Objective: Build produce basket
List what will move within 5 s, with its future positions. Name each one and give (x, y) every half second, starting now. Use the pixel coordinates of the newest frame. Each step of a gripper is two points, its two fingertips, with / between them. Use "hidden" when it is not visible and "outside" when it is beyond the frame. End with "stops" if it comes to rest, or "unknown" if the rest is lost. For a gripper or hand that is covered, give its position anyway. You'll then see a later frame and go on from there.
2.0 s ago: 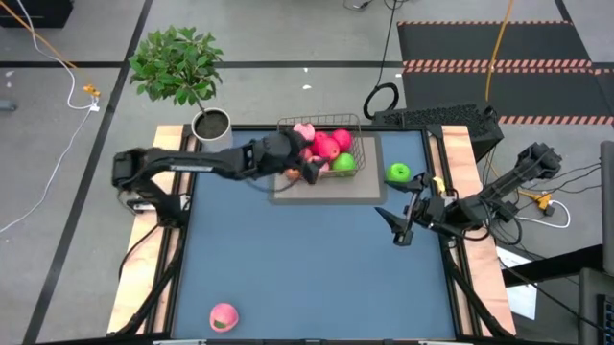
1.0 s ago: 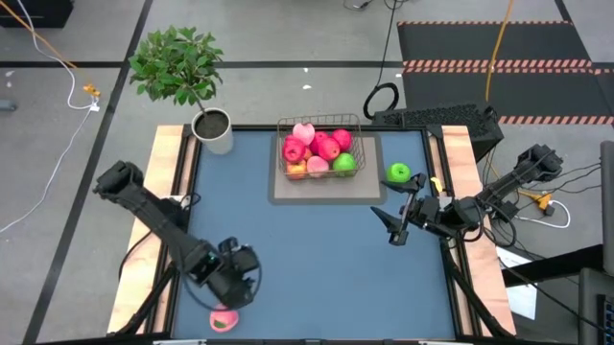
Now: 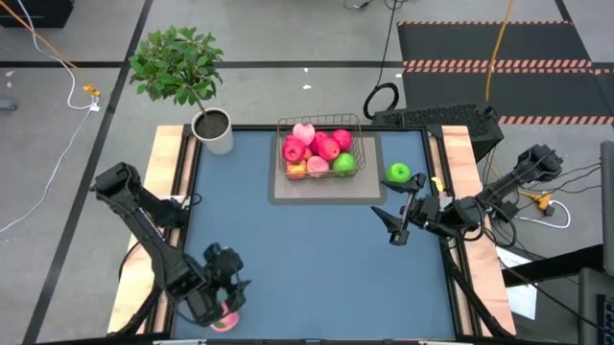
pink peach: (224, 317) (224, 317) (224, 317) (224, 317) (223, 317) (219, 319) (212, 325) (205, 328) (207, 310) (198, 282) (189, 278)
robot's left gripper: (243, 266)/(251, 283) (286, 234)/(294, 247) (278, 255)/(286, 267) (269, 261)/(281, 275) (262, 259)/(276, 274) (223, 301)/(237, 317) (213, 312)/(225, 331) (205, 317)/(213, 333) (214, 301)/(218, 317) (220, 269)/(227, 284) (195, 250)/(203, 266)

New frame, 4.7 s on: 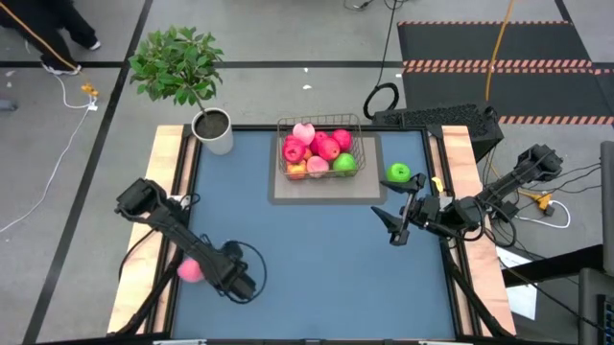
pink peach: (191, 269) (188, 284) (186, 291) hidden hidden (185, 285) (190, 280) hidden hidden (316, 160) hidden
robot's left gripper: (205, 258)/(214, 272) (195, 255)/(202, 272) (180, 274)/(192, 294) (180, 293)/(188, 315) (179, 274)/(186, 296) (178, 272)/(187, 289) (191, 267)/(200, 283) (229, 254)/(239, 269) (285, 186)/(297, 200) (314, 133)/(327, 145) (309, 142)/(326, 154)

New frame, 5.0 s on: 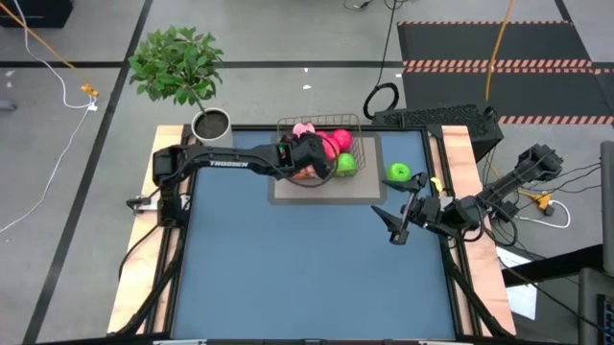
green apple: (398, 173) (398, 173) (398, 173) (398, 173) (398, 173) (398, 173) (398, 173) (398, 173) (396, 172) (391, 171) (385, 173)
robot's left gripper: (309, 142)/(326, 154) (321, 144)/(338, 158) (308, 170)/(319, 182) (271, 183)/(279, 190) (272, 194)/(276, 202) (284, 216)/(285, 226) (282, 229)/(281, 239) (280, 215)/(281, 224) (279, 209)/(281, 218) (279, 203)/(282, 212) (278, 200)/(282, 211)
robot's right gripper: (373, 205)/(383, 181) (373, 204)/(382, 180) (357, 212)/(361, 188) (354, 207)/(358, 184) (342, 212)/(349, 195) (375, 172)/(391, 160) (384, 167)/(401, 160) (388, 176)/(407, 169) (387, 176)/(402, 170) (381, 177)/(400, 171) (376, 174)/(392, 168)

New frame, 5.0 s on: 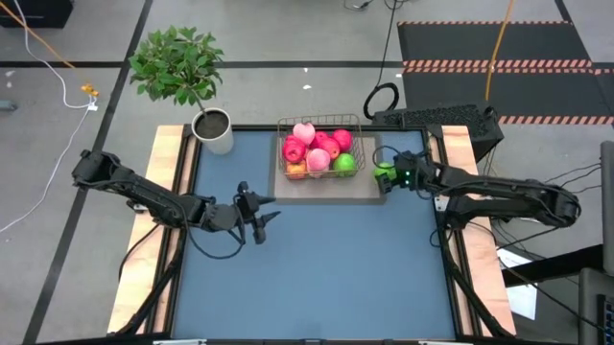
green apple: (385, 173) (361, 191) (340, 213) (322, 239) (321, 249) (321, 250) (321, 251) (321, 253) (320, 251) (320, 247) (320, 235)
robot's left gripper: (278, 200)/(282, 211) (279, 202)/(284, 224) (295, 214)/(298, 239) (318, 225)/(319, 252) (322, 236)/(320, 263) (324, 238)/(321, 266) (326, 245)/(321, 272) (326, 242)/(321, 270) (326, 247)/(321, 269) (321, 241)/(319, 263) (320, 231)/(320, 254)
robot's right gripper: (376, 174)/(392, 168) (360, 184)/(369, 172) (339, 223)/(340, 206) (321, 245)/(320, 226) (320, 254)/(318, 237) (319, 252)/(318, 236) (321, 256)/(317, 240) (322, 259)/(317, 242) (322, 259)/(316, 242) (320, 253)/(315, 233) (327, 252)/(320, 231)

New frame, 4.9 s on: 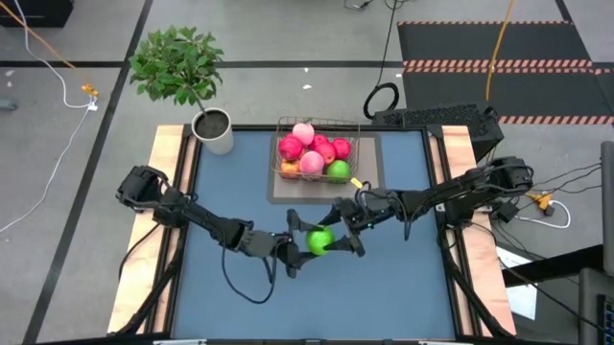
green apple: (320, 240) (316, 215) (319, 172) (337, 144) (344, 142) stops
robot's left gripper: (321, 232)/(320, 254) (311, 218)/(313, 241) (319, 165)/(326, 188) (334, 129)/(345, 148) (328, 121)/(343, 137) (306, 134)/(318, 149) (286, 173)/(290, 183) (265, 183)/(266, 188) (256, 186)/(256, 187) (250, 187)/(250, 187) (247, 189)/(247, 189)
robot's right gripper: (327, 256)/(319, 236) (338, 244)/(331, 223) (360, 203)/(356, 176) (352, 205)/(349, 177) (351, 204)/(350, 175) (337, 206)/(336, 179) (349, 199)/(350, 183) (362, 196)/(362, 195) (368, 202)/(368, 202) (371, 205)/(371, 205) (380, 206)/(380, 206)

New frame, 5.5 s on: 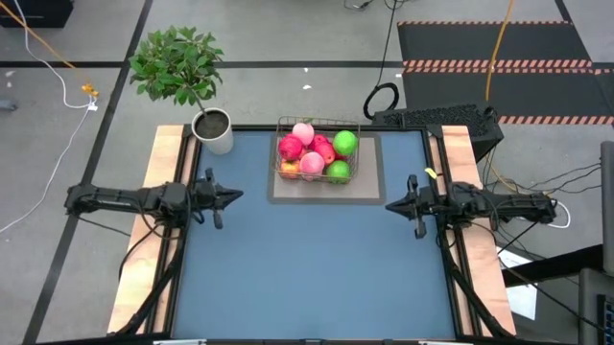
robot's left gripper: (244, 193)/(244, 193) (244, 194)/(244, 195) (244, 192)/(245, 195) (244, 192)/(245, 195) (244, 192)/(245, 195) (244, 192)/(245, 194) (242, 186)/(243, 189) (240, 178)/(241, 181) stops

